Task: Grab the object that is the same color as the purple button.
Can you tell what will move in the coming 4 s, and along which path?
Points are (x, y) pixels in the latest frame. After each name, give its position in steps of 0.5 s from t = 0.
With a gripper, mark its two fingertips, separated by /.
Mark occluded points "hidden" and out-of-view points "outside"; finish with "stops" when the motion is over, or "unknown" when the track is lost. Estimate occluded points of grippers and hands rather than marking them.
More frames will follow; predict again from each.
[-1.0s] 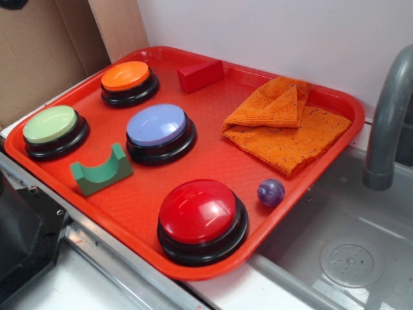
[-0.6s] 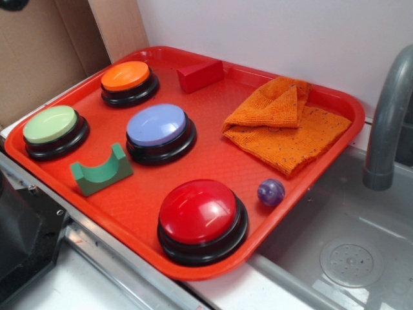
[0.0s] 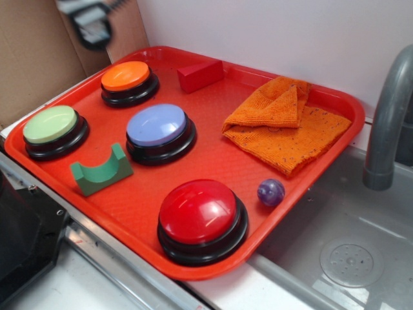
purple marbled ball: (271, 192) (271, 192) (271, 192) hidden (271, 192) hidden hidden (194, 67) (136, 32)
robot's right gripper: (98, 18)/(109, 41) (219, 79)/(221, 113) (272, 146)/(266, 183) (296, 179)/(288, 218) (297, 187)/(293, 209) (279, 183)/(276, 201) (265, 144)/(265, 159) (213, 47)/(220, 57) (118, 22)/(132, 30)

